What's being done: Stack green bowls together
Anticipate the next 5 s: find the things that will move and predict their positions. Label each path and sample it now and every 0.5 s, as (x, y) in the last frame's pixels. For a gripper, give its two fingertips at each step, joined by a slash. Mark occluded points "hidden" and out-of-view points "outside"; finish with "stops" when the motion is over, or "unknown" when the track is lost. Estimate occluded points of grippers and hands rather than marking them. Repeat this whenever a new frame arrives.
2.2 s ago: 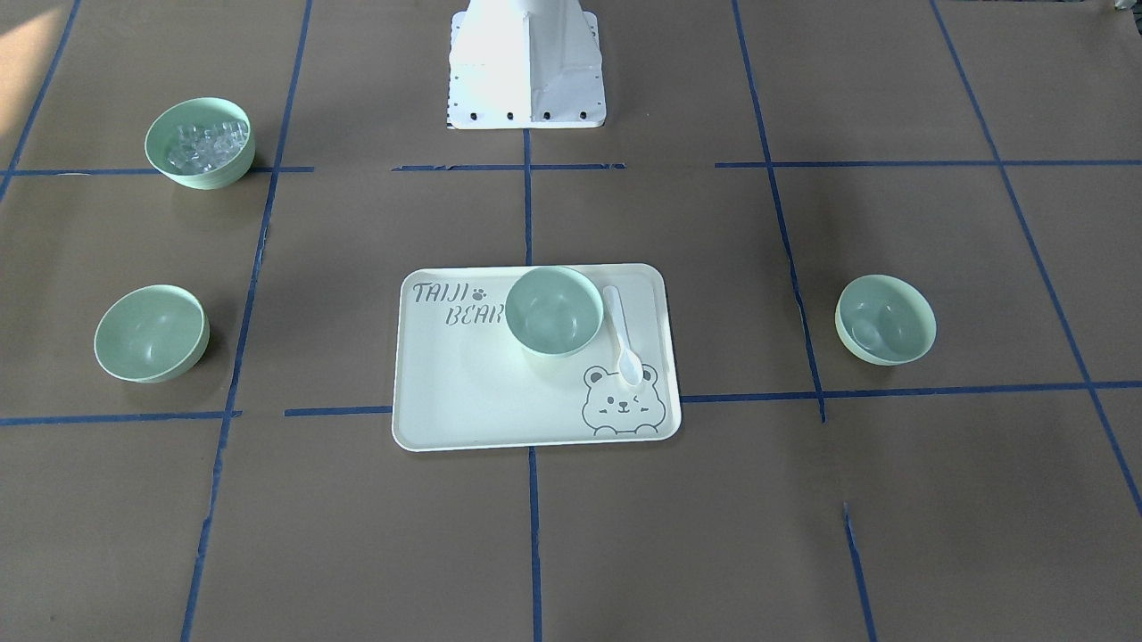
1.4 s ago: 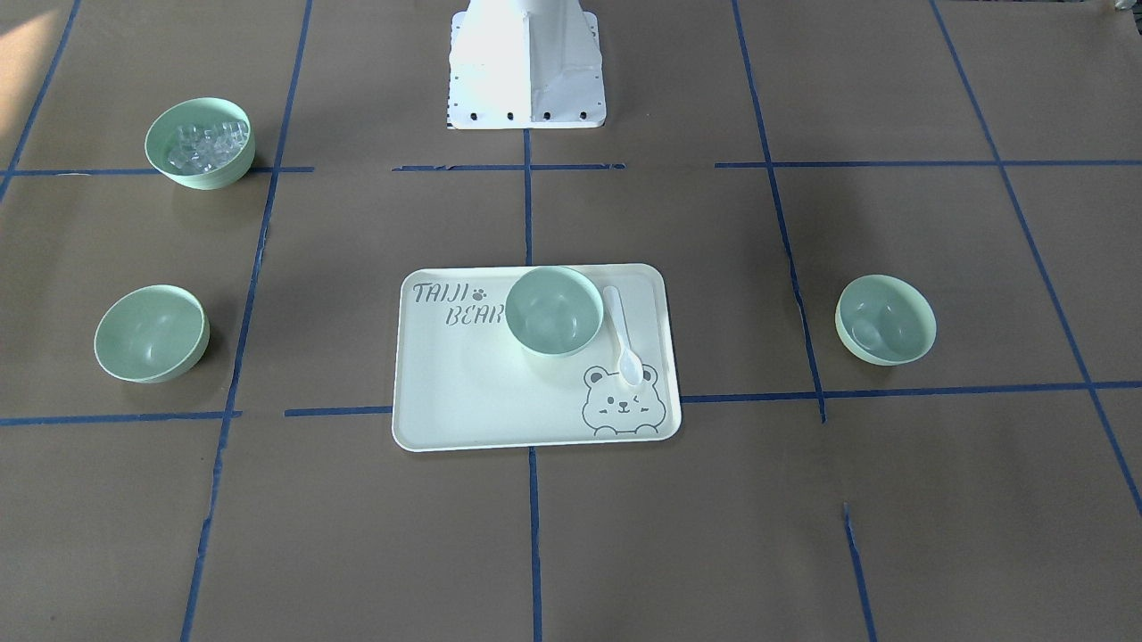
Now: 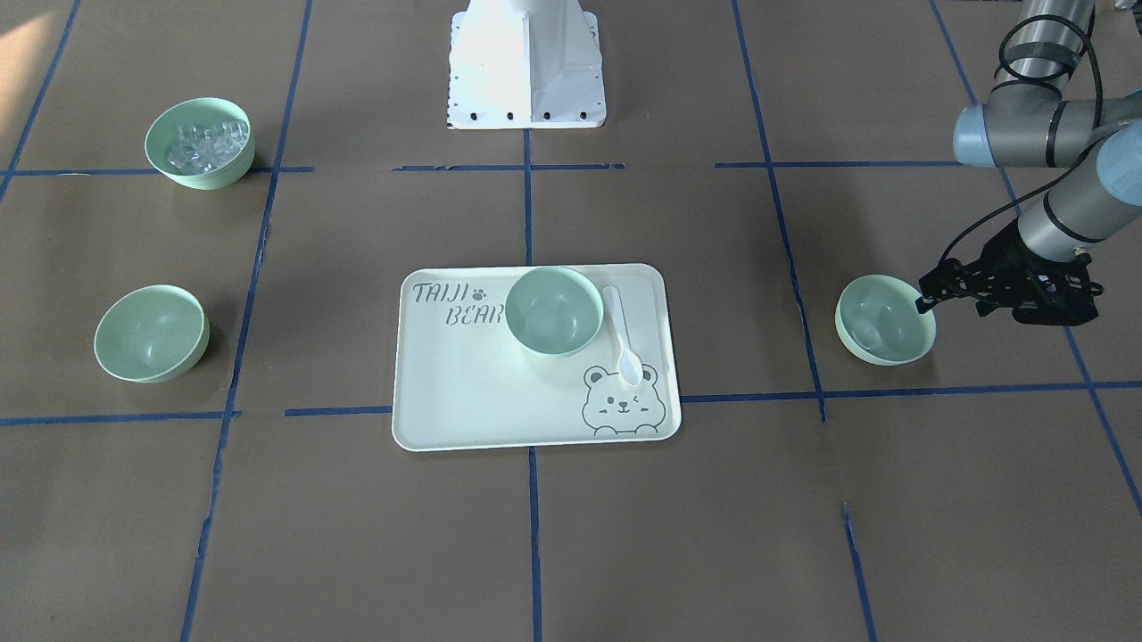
empty green bowl: (885, 321) (885, 321) (872, 310) (851, 293) (830, 276) (755, 272) (674, 268) (602, 267) (569, 275) (554, 285) (556, 298)
empty green bowl: (152, 333) (152, 333) (152, 333) (152, 333) (152, 333) (154, 332) (157, 330) (154, 329) (125, 331) stops
robot's left gripper: (976, 313)/(920, 309) (963, 315)/(913, 312) (934, 317)/(906, 315) (898, 307)/(895, 306) (871, 280)/(868, 280) (837, 283)/(834, 283) (734, 273)/(731, 273) (640, 261)/(636, 261) (599, 264)/(596, 264) (599, 280)/(596, 280) (615, 279)/(577, 279)
robot's right gripper: outside (80, 283)/(14, 292) (138, 292)/(72, 302) (142, 298)/(77, 307) (130, 318)/(63, 324) (139, 337)/(75, 340) (133, 341)/(109, 343) (119, 336)/(115, 337) (85, 340)/(82, 340) stops

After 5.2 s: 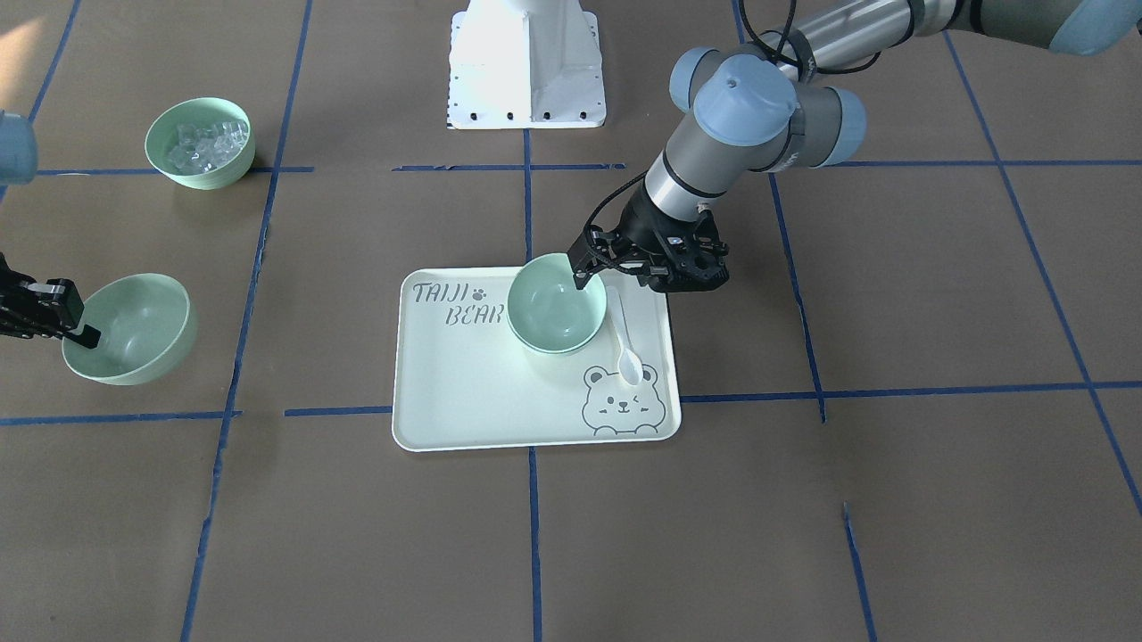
empty green bowl: (128, 330) (268, 322) (378, 310) (486, 297) (546, 293) (550, 299) stops
robot's left gripper: (634, 281)/(579, 282) (719, 293)/(655, 295) (878, 300)/(806, 297) (994, 302)/(919, 295) (1008, 302)/(932, 295) (1008, 302)/(933, 295) (1010, 302)/(935, 295) (1066, 298)/(988, 290) outside/(1113, 281) outside outside
robot's right gripper: (97, 342)/(94, 343) (232, 337)/(228, 337) (419, 323)/(416, 323) (486, 310)/(483, 310) (504, 301)/(501, 302) (529, 299)/(500, 302) (532, 300)/(469, 306) (415, 310)/(344, 316) (183, 331)/(100, 350) outside outside

